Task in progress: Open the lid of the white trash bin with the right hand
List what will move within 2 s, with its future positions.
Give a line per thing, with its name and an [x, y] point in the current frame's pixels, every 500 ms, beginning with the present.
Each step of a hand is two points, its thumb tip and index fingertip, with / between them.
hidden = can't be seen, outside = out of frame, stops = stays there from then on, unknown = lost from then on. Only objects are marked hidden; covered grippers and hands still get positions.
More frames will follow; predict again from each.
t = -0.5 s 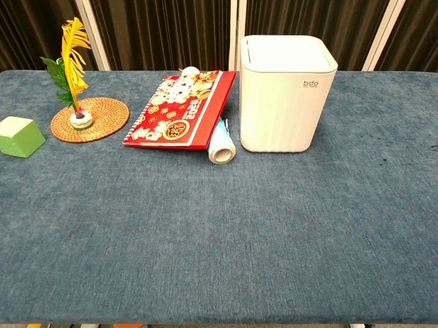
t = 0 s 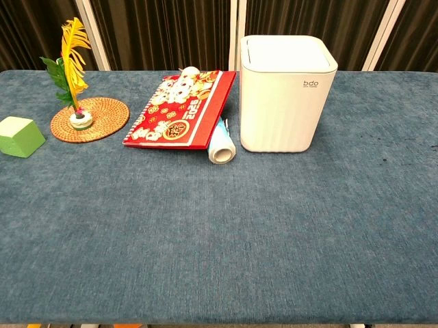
white trash bin: [284, 94] [284, 94] [283, 94] [278, 91] [282, 82]
right hand: outside [396, 10]/[390, 0] [322, 83]/[289, 57] [311, 88]/[280, 61] outside

